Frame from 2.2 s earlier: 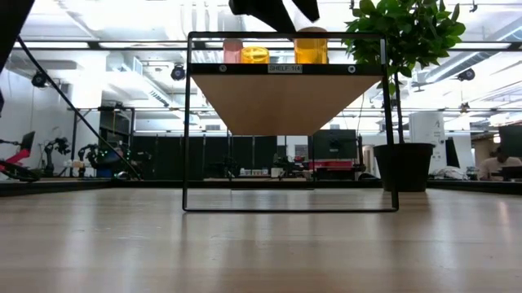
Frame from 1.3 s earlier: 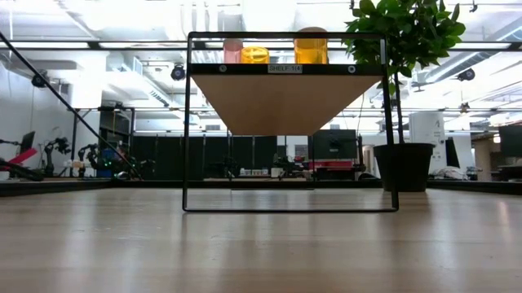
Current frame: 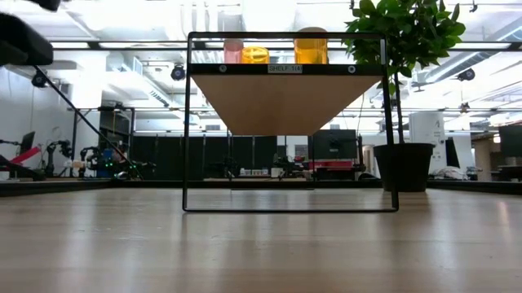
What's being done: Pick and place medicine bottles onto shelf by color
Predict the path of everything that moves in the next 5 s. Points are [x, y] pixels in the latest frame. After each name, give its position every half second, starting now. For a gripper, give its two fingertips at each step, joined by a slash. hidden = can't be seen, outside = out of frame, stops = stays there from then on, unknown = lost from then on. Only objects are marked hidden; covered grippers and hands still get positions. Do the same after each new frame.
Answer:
robot's left gripper: outside outside outside outside [187, 41]/[185, 35] [218, 60]/[217, 55] [231, 74]/[230, 70] [236, 74]/[235, 69] [223, 38]/[223, 28] outside outside

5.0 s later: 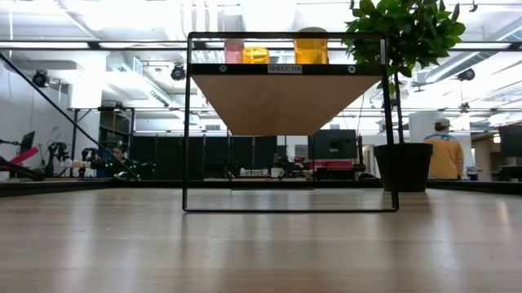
purple-pink medicine bottle: hidden hidden hidden hidden hidden hidden hidden [186, 42] [210, 64] hidden hidden
robot's left gripper: outside outside outside outside outside outside outside [162, 31]/[159, 22] [212, 58]/[209, 54] [223, 61]/[220, 56] [227, 63]/[224, 58]

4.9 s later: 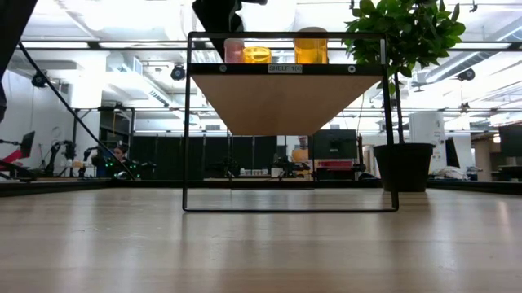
robot's left gripper: [227, 63]/[224, 58] [218, 40]/[215, 33] outside outside outside outside outside outside [115, 19]/[115, 19] [124, 55]/[124, 55] [126, 60]/[126, 60]
robot's right gripper: outside outside outside outside outside outside outside outside [398, 46]/[398, 46] [399, 78]/[399, 78] [399, 80]/[399, 80]

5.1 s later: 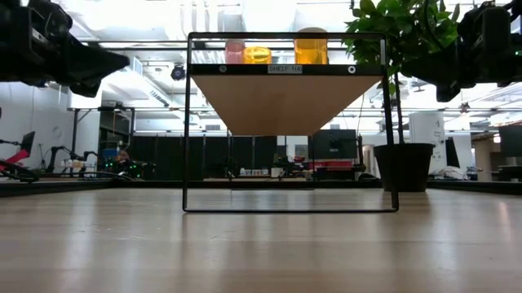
robot's right gripper: [399, 81]/[399, 81] [399, 81]/[399, 81] [399, 81]/[399, 81] [399, 81]/[399, 81] [399, 81]/[399, 81] [399, 81]/[399, 81] [399, 81]/[399, 81] [399, 81]/[399, 81] [418, 79]/[418, 79] stops

